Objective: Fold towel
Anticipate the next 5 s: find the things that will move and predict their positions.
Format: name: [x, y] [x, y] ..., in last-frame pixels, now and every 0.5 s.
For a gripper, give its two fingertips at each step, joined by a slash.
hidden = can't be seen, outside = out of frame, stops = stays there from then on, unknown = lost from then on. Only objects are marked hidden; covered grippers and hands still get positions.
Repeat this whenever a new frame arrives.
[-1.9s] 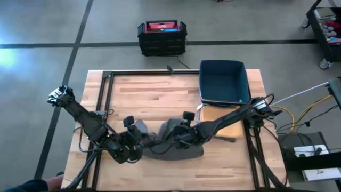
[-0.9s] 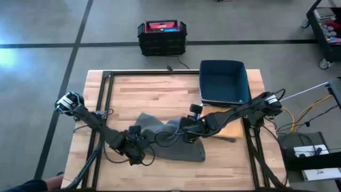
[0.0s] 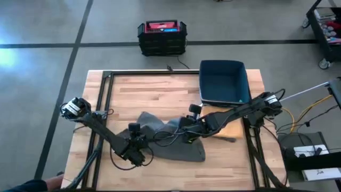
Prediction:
dark grey towel: [163, 139] [163, 139] [163, 139] [161, 142] [159, 145] [159, 143] [162, 131] [164, 121] stops
left gripper: [143, 138]/[145, 140] [143, 139]/[145, 141] [141, 137]/[143, 138] [134, 144]/[136, 145] [127, 151]/[129, 152] [126, 144]/[128, 146] [133, 116]/[136, 118] [138, 93]/[142, 98] [135, 100]/[141, 111] [137, 110]/[143, 121] [141, 108]/[147, 117]
right gripper: [179, 122]/[178, 125] [179, 122]/[178, 125] [179, 122]/[178, 125] [184, 134]/[182, 136] [188, 146]/[187, 148] [190, 140]/[188, 143] [187, 110]/[185, 112] [187, 84]/[183, 88] [191, 87]/[184, 95] [186, 103]/[180, 111] [175, 113]/[170, 120]

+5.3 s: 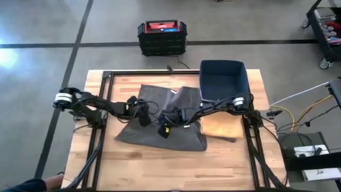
dark grey towel: [165, 119] [164, 122] [164, 124] [164, 125] [162, 126] [160, 128] [160, 129] [158, 132] [156, 137] stops
left gripper: [142, 107]/[147, 114] [141, 106]/[146, 113] [140, 105]/[145, 111] [139, 104]/[145, 110] [138, 104]/[143, 109] [138, 104]/[143, 110] [132, 121]/[137, 126] [129, 144]/[132, 148] [129, 159]/[132, 163] [131, 156]/[136, 162] [127, 163]/[135, 168]
right gripper: [167, 115]/[164, 120] [169, 128]/[166, 132] [171, 140]/[169, 143] [173, 151]/[170, 153] [172, 153]/[169, 155] [178, 160]/[174, 162] [184, 155]/[179, 157] [184, 152]/[181, 155] [185, 151]/[180, 154] [185, 158]/[178, 162] [184, 170]/[175, 173]

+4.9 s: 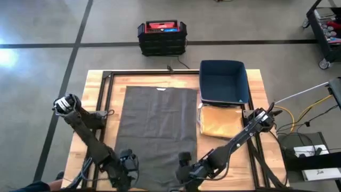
left gripper: [129, 161]/[136, 166] [120, 170]/[129, 174] [116, 169]/[126, 172] [115, 167]/[123, 169] [115, 166]/[121, 167] [115, 166]/[120, 168] [115, 165]/[120, 167] [116, 169]/[118, 170] [116, 169]/[118, 170] [117, 168]/[119, 169] [120, 174]/[122, 176]
right gripper: [185, 169]/[176, 172] [179, 172]/[170, 176] [181, 172]/[172, 176] [182, 171]/[172, 175] [182, 171]/[172, 174] [180, 171]/[171, 175] [177, 171]/[167, 175] [176, 172]/[168, 177] [173, 174]/[170, 177] [182, 173]/[180, 175] [198, 178]/[196, 179]

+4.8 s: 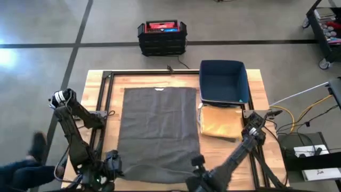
dark grey towel: [158, 136] [161, 139] [161, 138] [159, 131] [159, 125] [159, 120] [159, 117] stops
left gripper: [118, 169]/[120, 170] [121, 183]/[123, 185] [121, 181]/[123, 183] [119, 156]/[121, 158] [118, 132]/[120, 134] [117, 114]/[120, 116] [118, 106]/[120, 108] [117, 103]/[119, 104] [117, 101]/[120, 103] [116, 100]/[122, 106] [121, 111]/[129, 119]
right gripper: [194, 174]/[192, 175] [203, 184]/[201, 185] [203, 177]/[201, 178] [193, 144]/[191, 146] [185, 117]/[183, 119] [181, 99]/[178, 100] [180, 92]/[177, 94] [180, 89]/[178, 91] [180, 87]/[178, 89] [184, 83]/[178, 88] [187, 89]/[181, 97]

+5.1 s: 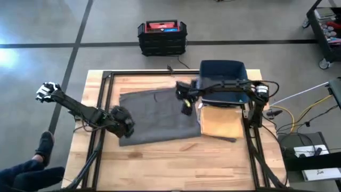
dark grey towel: [158, 116] [158, 123] [158, 131] [158, 138] [158, 138] [158, 138] [158, 138] [158, 138] [157, 139] [160, 149] [161, 149]
left gripper: [123, 114]/[130, 122] [125, 127]/[131, 132] [127, 140]/[132, 143] [129, 153]/[133, 154] [123, 165]/[133, 166] [121, 165]/[131, 166] [121, 165]/[131, 166] [123, 166]/[128, 166] [124, 165]/[126, 166] [126, 173]/[128, 173] [124, 165]/[126, 166]
right gripper: [188, 91]/[182, 99] [191, 111]/[185, 116] [193, 130]/[188, 134] [196, 150]/[191, 152] [198, 152]/[189, 154] [199, 153]/[190, 155] [200, 155]/[191, 157] [198, 155]/[193, 157] [197, 156]/[194, 157] [200, 164]/[198, 165] [199, 155]/[197, 157]

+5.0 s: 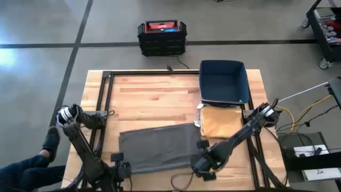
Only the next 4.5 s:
dark grey towel: [161, 149] [161, 145] [161, 143] [161, 142] [161, 142] [161, 142] [161, 144] [162, 148] [163, 148] [163, 151]
left gripper: [124, 165]/[126, 166] [122, 148]/[124, 149] [120, 136]/[123, 137] [119, 133]/[123, 136] [122, 137]/[128, 141] [124, 142]/[129, 147] [127, 144]/[131, 149] [134, 147]/[136, 151] [136, 150]/[139, 154] [135, 151]/[138, 155]
right gripper: [199, 155]/[197, 157] [193, 136]/[191, 138] [190, 124]/[187, 126] [190, 122]/[186, 125] [189, 128]/[184, 132] [188, 134]/[184, 138] [184, 137]/[181, 141] [177, 138]/[174, 144] [182, 141]/[179, 146] [186, 145]/[183, 149]

